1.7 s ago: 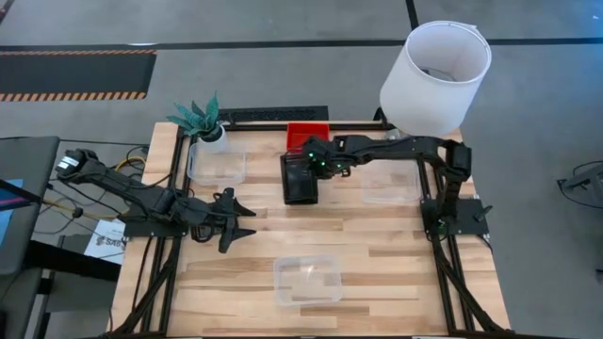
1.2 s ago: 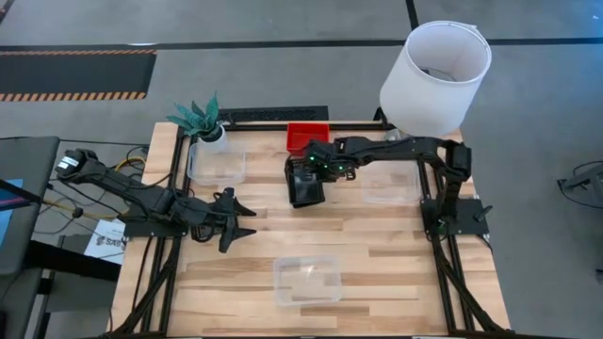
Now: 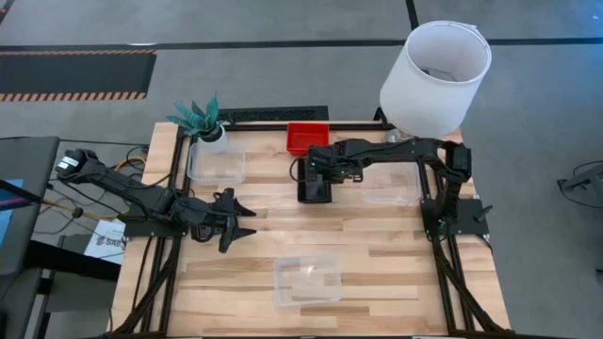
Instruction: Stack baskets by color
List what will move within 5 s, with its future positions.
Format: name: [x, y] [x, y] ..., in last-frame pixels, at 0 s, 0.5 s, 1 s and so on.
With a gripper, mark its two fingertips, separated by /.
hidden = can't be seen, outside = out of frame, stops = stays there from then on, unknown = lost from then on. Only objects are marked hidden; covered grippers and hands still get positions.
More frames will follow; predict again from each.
black plastic basket: [219, 219] [219, 219] [219, 219] [219, 219] [219, 219] [219, 219] [219, 219] [220, 220] [237, 226] [245, 227] [250, 220]
robot's left gripper: [256, 216]/[256, 231] [256, 217]/[256, 232] [254, 219]/[254, 234] [237, 216]/[241, 230] [225, 229]/[229, 240] [220, 231]/[223, 244] [217, 233]/[219, 242] [218, 237]/[218, 237] [233, 243]/[233, 243] [240, 236]/[240, 236] [247, 230]/[247, 230]
robot's right gripper: [327, 180]/[327, 180] [321, 181]/[325, 181] [320, 180]/[328, 180] [314, 173]/[327, 169] [326, 174]/[335, 162] [347, 194]/[355, 178] [339, 234]/[347, 218] [318, 258]/[323, 240] [318, 260]/[322, 242] [314, 249]/[318, 231] [292, 201]/[300, 188]

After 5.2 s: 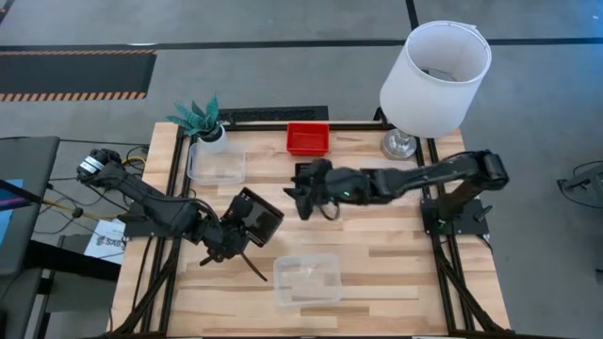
black plastic basket: [253, 218] [253, 220] [257, 223] [259, 224] [280, 199] [304, 180] [308, 179] [309, 182] stops
robot's left gripper: [248, 228]/[248, 228] [246, 233]/[246, 233] [246, 233]/[246, 233] [254, 228]/[249, 238] [238, 200]/[235, 221] [240, 196]/[241, 217] [241, 200]/[242, 221] stops
robot's right gripper: [284, 190]/[292, 178] [267, 203]/[274, 190] [265, 215]/[270, 206] [268, 219]/[268, 219] [293, 196]/[293, 196] [315, 182]/[315, 182] [321, 180]/[321, 180] [319, 185]/[320, 185] [316, 184]/[322, 184] [306, 179]/[320, 180] [302, 169]/[316, 169]

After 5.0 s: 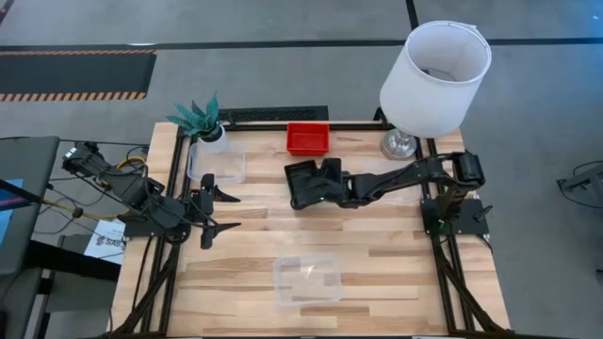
clear plastic basket: [307, 280] [307, 280] [307, 280] [307, 280] [307, 280] [307, 280] [307, 280] [307, 280] [307, 280] [307, 280] [326, 273]
robot's right gripper: [302, 169]/[316, 169] [299, 170]/[303, 169] [299, 170]/[300, 170] [309, 169]/[309, 169] [317, 168]/[317, 168] [319, 169]/[319, 169] [310, 195]/[311, 194] [304, 253]/[304, 245] [305, 267]/[303, 250] [302, 266]/[301, 252] [307, 260]/[307, 259]

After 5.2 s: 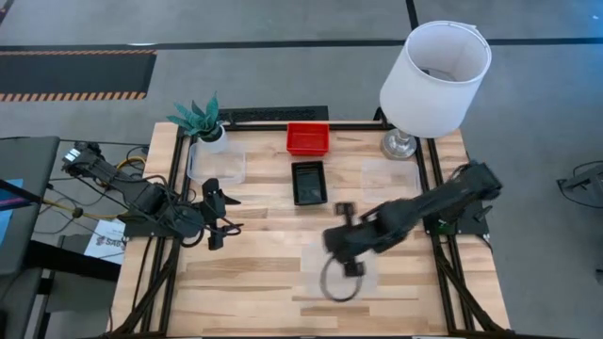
clear plastic basket: [339, 269] [372, 202] [382, 186] [386, 182] [390, 179] [388, 180] [386, 185] stops
robot's left gripper: [240, 204]/[243, 223] [242, 203]/[244, 222] [241, 204]/[244, 223] [241, 200]/[245, 219] [241, 196]/[246, 215] [242, 196]/[246, 215] [242, 197]/[246, 216] [239, 194]/[244, 212] [236, 173]/[242, 189] [237, 164]/[242, 179] [239, 180]/[242, 191]
robot's right gripper: [331, 243]/[331, 243] [376, 174]/[376, 173] [386, 158]/[386, 158] [393, 154]/[393, 153] [385, 155]/[385, 155] [380, 161]/[380, 161] [379, 167]/[379, 167] [379, 170]/[379, 164] [371, 170]/[372, 159] [367, 195]/[366, 185] [367, 209]/[366, 199]

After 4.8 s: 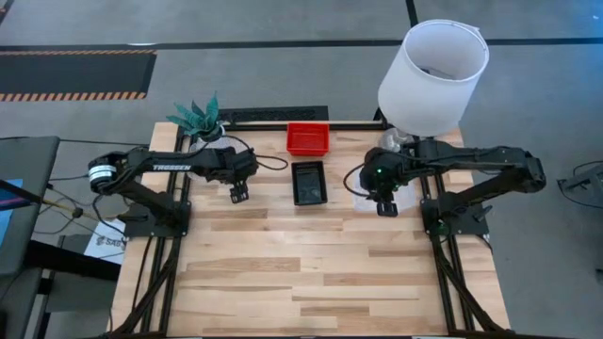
clear plastic basket: [218, 161] [225, 184] [240, 218] [247, 233] [246, 235] [246, 235] [270, 244] [317, 235] [376, 192] [389, 187] [390, 185]
robot's left gripper: [237, 170]/[242, 185] [239, 197]/[239, 198] [256, 257]/[256, 257] [256, 261]/[254, 268] [249, 246]/[244, 262] [249, 218]/[247, 235] [243, 191]/[247, 206] [232, 184]/[235, 195] [241, 194]/[243, 203] [245, 199]/[246, 207] [246, 196]/[248, 204]
robot's right gripper: [367, 200]/[366, 190] [364, 214]/[363, 203] [312, 200]/[315, 192] [283, 220]/[287, 213] [265, 221]/[270, 209] [263, 226]/[269, 215] [267, 226]/[267, 225] [336, 212]/[336, 212] [389, 175]/[389, 175] [399, 164]/[399, 164] [400, 160]/[400, 160]

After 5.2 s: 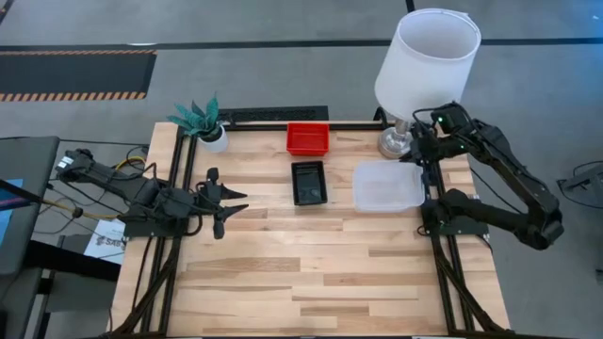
clear plastic basket: [384, 188] [383, 199] [380, 199] [378, 201] [378, 204] [377, 205] [377, 205] [377, 205] [377, 196] [377, 188] [377, 188]
clear plastic basket: [384, 188] [383, 199] [380, 199] [378, 201] [378, 204] [377, 206] [377, 206] [377, 205] [377, 197] [377, 189] [377, 189]
clear plastic basket: [389, 186] [384, 198] [381, 198] [379, 200] [379, 203] [377, 205] [377, 205] [377, 205] [377, 195] [377, 187] [377, 187]
robot's left gripper: [247, 197]/[248, 205] [247, 197]/[248, 206] [247, 198]/[248, 206] [248, 198]/[248, 207] [248, 199]/[248, 207] [248, 200]/[248, 208] [248, 202]/[248, 210] [248, 203]/[248, 211] [247, 205]/[247, 213] [247, 201]/[248, 210] [238, 175]/[239, 182]
robot's right gripper: [399, 161]/[399, 161] [391, 173]/[391, 173] [384, 170]/[384, 170] [383, 176]/[382, 175] [387, 179]/[386, 176] [383, 194]/[383, 191] [363, 240]/[363, 240] [352, 234]/[352, 234] [362, 218]/[362, 218] [361, 219]/[361, 219] [349, 204]/[349, 204]

